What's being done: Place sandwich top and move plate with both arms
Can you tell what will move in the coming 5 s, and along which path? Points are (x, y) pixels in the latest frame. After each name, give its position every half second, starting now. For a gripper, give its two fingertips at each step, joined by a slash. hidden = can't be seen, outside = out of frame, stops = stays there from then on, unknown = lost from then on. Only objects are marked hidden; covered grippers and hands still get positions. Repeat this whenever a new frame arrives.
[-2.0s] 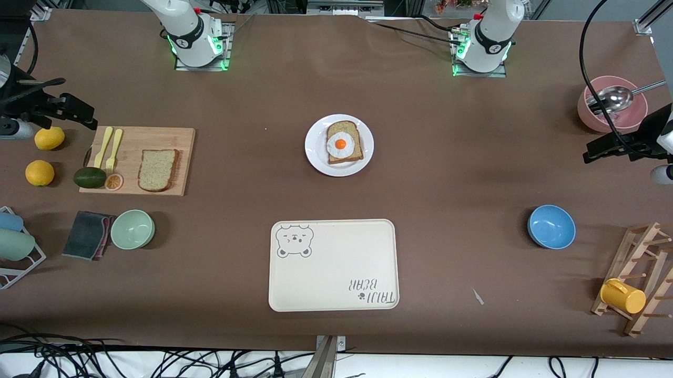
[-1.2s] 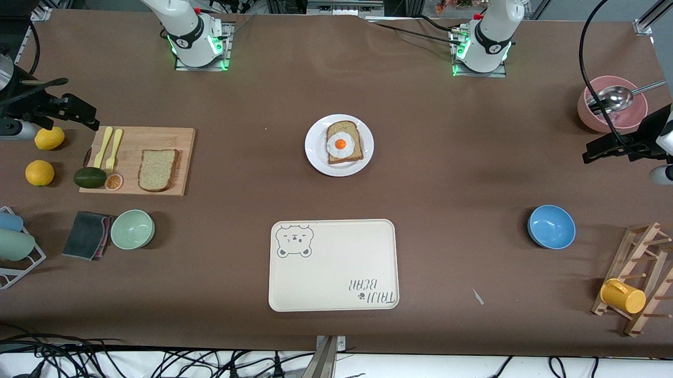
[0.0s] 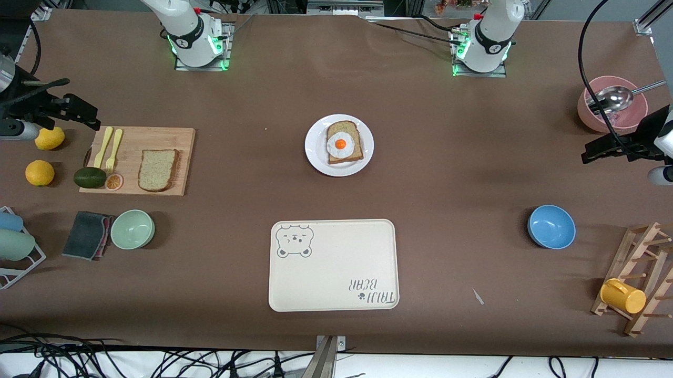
robot's right gripper: (54, 126)/(96, 127) (54, 126)/(96, 127) (73, 129)/(112, 130) (110, 151)/(144, 157) (135, 161)/(165, 169) (148, 171)/(174, 178) (151, 176)/(170, 181) (160, 179)/(164, 180) (157, 180)/(160, 181) (160, 180)/(162, 180) (211, 163)/(213, 163)

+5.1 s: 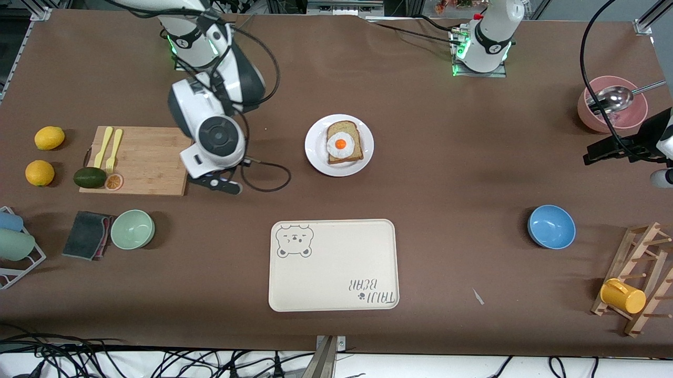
robot's left gripper: (586, 160)/(628, 158) (586, 160)/(628, 158) (586, 160)/(628, 158) (586, 160)/(628, 158) (586, 160)/(628, 158) (586, 160)/(628, 158) (586, 161)/(627, 159) (568, 164)/(605, 163) (538, 173)/(565, 172) (506, 174)/(526, 175) (489, 170)/(499, 178)
robot's right gripper: (227, 159)/(229, 159) (290, 132)/(292, 133) (332, 139)/(334, 140) (341, 138)/(343, 139) (330, 145)/(349, 153) (281, 157)/(312, 168) (202, 166)/(238, 170) (122, 154)/(161, 152) (87, 137)/(128, 134) (50, 129)/(93, 125) (39, 116)/(81, 112)

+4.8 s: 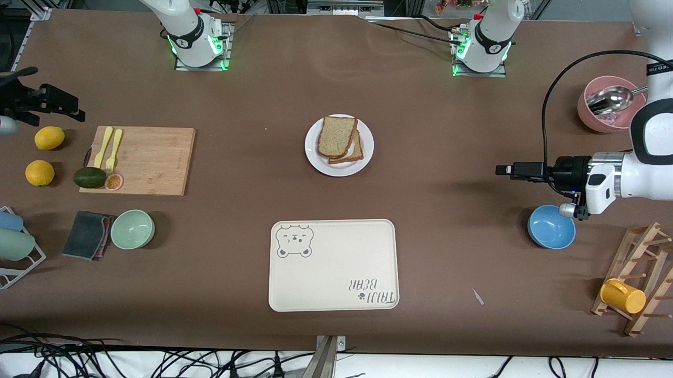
robot's left gripper: (495, 170)/(509, 175) (472, 172)/(479, 180) (434, 169)/(440, 178) (401, 163)/(407, 172) (375, 151)/(384, 160) (369, 144)/(377, 155) (361, 140)/(369, 151) stops
robot's right gripper: (39, 121)/(82, 117) (43, 116)/(85, 111) (7, 113)/(49, 112) (7, 115)/(49, 113) (15, 117)/(56, 114) (16, 117)/(58, 114) (20, 117)/(62, 113) (23, 116)/(64, 112) stops

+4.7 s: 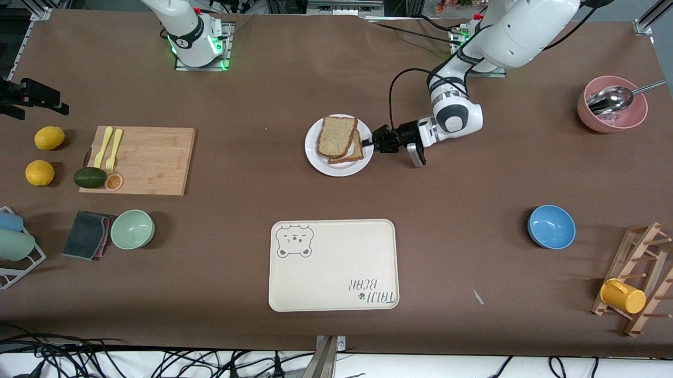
plain bread slice: (336, 138) (336, 138) (336, 138) (337, 137) (339, 134) (341, 131) (343, 141) (342, 151) (344, 164) (348, 188) (349, 213)
white round plate: (339, 145) (339, 145) (339, 145) (339, 145) (339, 144) (339, 143) (342, 153) (342, 161) (343, 174) (348, 198) (350, 223)
bread slice with fried egg: (344, 143) (344, 143) (344, 143) (344, 143) (344, 141) (344, 140) (348, 150) (347, 158) (349, 171) (354, 195) (356, 219)
robot's left gripper: (362, 144)/(366, 149) (362, 145)/(365, 149) (363, 145)/(365, 148) (364, 146)/(365, 147) (364, 147)/(364, 147) (364, 147)/(365, 148) (368, 154)/(368, 154) (368, 162)/(368, 162) (370, 175)/(371, 175) (376, 196)/(377, 197) (381, 223)/(381, 224)

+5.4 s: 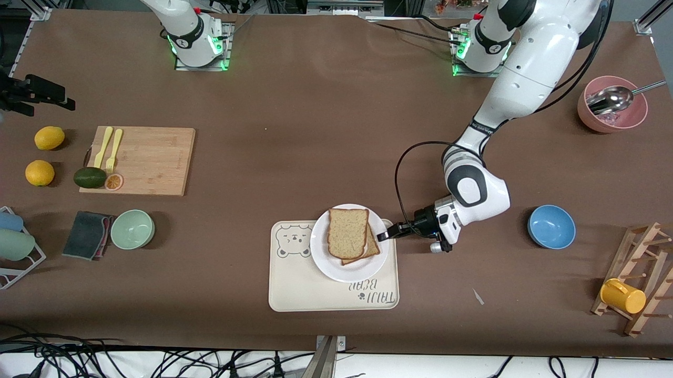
plain bread slice: (348, 234) (348, 255) stops
white round plate: (350, 244) (352, 264) stops
bread slice with fried egg: (356, 239) (359, 259) stops
robot's left gripper: (377, 239)/(377, 239) (378, 256)/(379, 256) (374, 259)/(376, 259) (380, 266)/(385, 265) (392, 266)/(399, 265) (415, 253)/(429, 254) (461, 232)/(480, 240) (510, 217)/(537, 225) (556, 196)/(595, 197) (580, 167)/(623, 163) (574, 162)/(618, 158)
robot's right gripper: (34, 111)/(72, 106) (34, 111)/(72, 106) (34, 111)/(72, 106) (34, 111)/(72, 106) (34, 111)/(73, 106) (38, 112)/(77, 106) (42, 114)/(82, 107) (56, 118)/(96, 113) (55, 121)/(99, 117) (48, 121)/(90, 118) (46, 121)/(88, 118)

